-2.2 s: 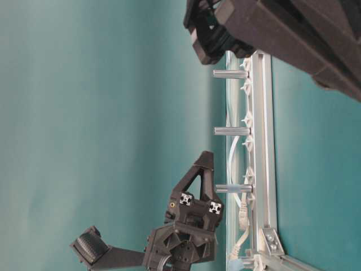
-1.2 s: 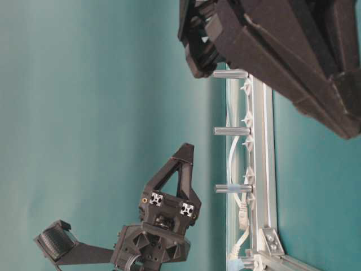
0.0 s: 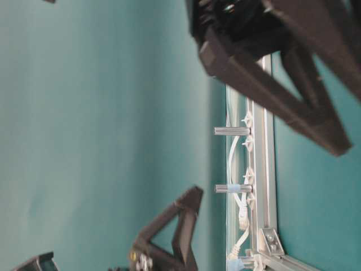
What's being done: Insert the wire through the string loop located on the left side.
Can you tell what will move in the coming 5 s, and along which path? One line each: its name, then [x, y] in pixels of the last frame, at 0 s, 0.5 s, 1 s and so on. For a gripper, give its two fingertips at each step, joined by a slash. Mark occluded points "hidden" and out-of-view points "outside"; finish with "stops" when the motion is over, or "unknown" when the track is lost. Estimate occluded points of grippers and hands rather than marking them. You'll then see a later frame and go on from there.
right gripper: [344, 151]/[360, 130] [351, 147]/[360, 123] [357, 144]/[360, 117] [360, 144]/[360, 115] [360, 151]/[360, 121] [360, 154]/[360, 126] [360, 149]/[360, 130] [360, 142]/[360, 132] [360, 129]/[360, 123] [360, 117]/[360, 111] [358, 125]/[360, 119]

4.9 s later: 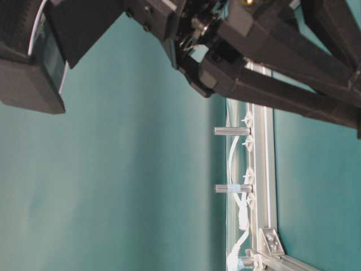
black USB wire: [359, 127] [345, 90] [350, 88] [354, 95] [358, 104] [358, 122] [356, 146] [356, 166] [358, 177] [358, 181] [356, 183]
right gripper: [360, 123]/[360, 117] [347, 133]/[358, 126] [353, 129]/[360, 124] [357, 141]/[360, 135] [360, 156]/[360, 151] [360, 189]/[360, 185] [359, 234]/[360, 231] [358, 265]/[360, 264] [359, 270]/[360, 270] [358, 270]/[360, 270] [355, 270]/[360, 270]

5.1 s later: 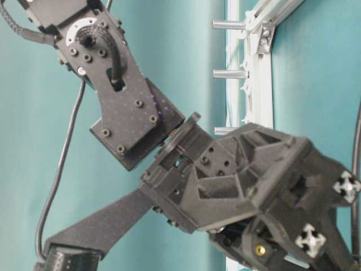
black USB wire: [356, 183] [359, 189] [359, 192] [360, 193] [359, 190] [353, 169] [349, 158] hidden hidden hidden [343, 215]
right gripper: [354, 270]/[360, 270] [360, 270]/[360, 270] [360, 270]/[360, 270] [360, 270]/[360, 270] [360, 270]/[360, 270] [360, 270]/[360, 270] [353, 270]/[360, 270] [336, 266]/[360, 268] [349, 244]/[360, 254] [352, 223]/[360, 229] [347, 204]/[360, 199]

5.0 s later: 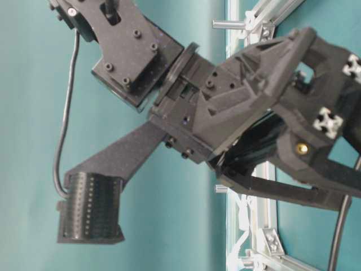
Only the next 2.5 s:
black USB wire: [342, 215] [354, 250] hidden hidden hidden hidden
right gripper: [347, 204]/[360, 200] [334, 174]/[360, 155] [338, 163]/[360, 144] [331, 156]/[353, 138] [286, 162]/[315, 148] [242, 167]/[278, 159]

